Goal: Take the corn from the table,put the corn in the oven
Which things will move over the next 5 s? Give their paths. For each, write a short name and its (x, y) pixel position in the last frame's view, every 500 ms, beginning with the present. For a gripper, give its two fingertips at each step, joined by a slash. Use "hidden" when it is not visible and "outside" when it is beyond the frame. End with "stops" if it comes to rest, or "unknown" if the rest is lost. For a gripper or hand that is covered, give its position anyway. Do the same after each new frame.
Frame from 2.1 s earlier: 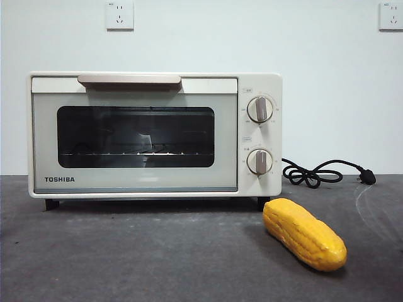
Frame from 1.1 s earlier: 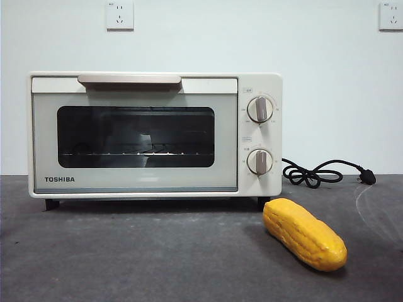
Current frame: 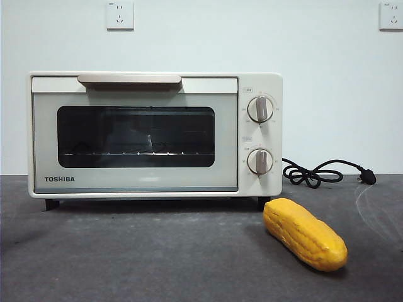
yellow corn cob: (305, 234) (305, 234) (305, 234) (305, 234) (305, 234) (305, 234) (301, 236) (272, 160) (257, 35) hidden hidden
left gripper: outside outside outside (51, 5)/(56, 2) (48, 15)/(54, 11) (48, 15)/(54, 11) (47, 16)/(54, 12) (75, 28)/(80, 24) (105, 51)/(109, 47) (118, 77)/(122, 75) (117, 79)/(121, 76)
right gripper: outside outside outside (343, 21)/(348, 25) (292, 117)/(323, 130) (273, 184)/(332, 194) (280, 221)/(318, 223) (258, 147)/(289, 150) outside outside outside

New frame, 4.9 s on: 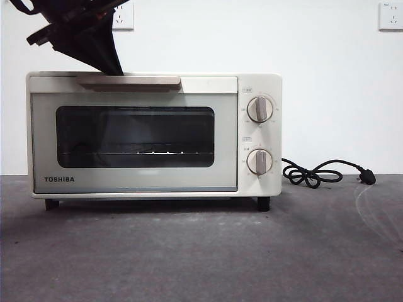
yellow corn cob: hidden hidden hidden hidden hidden (107, 94) (131, 113) (149, 137) (153, 146) stops
oven door with glass window: (135, 134) (129, 136) (128, 208) (128, 205) stops
left gripper: (119, 78)/(123, 75) (100, 85)/(106, 82) (38, 141)/(48, 140) outside outside outside outside outside outside outside outside
right gripper: outside outside outside outside outside (104, 99)/(118, 90) (127, 117)/(138, 108) (131, 131)/(157, 115) (127, 133)/(162, 111) (111, 124)/(151, 98) (39, 66)/(88, 66)

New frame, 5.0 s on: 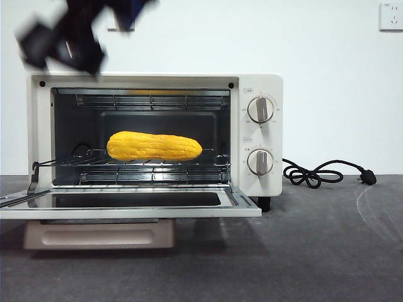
yellow corn cob: (154, 147) (154, 147) (154, 147) (154, 147) (154, 147) (154, 147) (154, 146) (156, 140) (160, 141) stops
oven door with glass window: (128, 204) (128, 204) (128, 204) (128, 204) (128, 204) (128, 204) (128, 203) (128, 180) (133, 145) (135, 134) (135, 134)
left gripper: outside outside (47, 11)/(53, 8) outside outside outside outside outside (7, 40)/(9, 37) outside outside

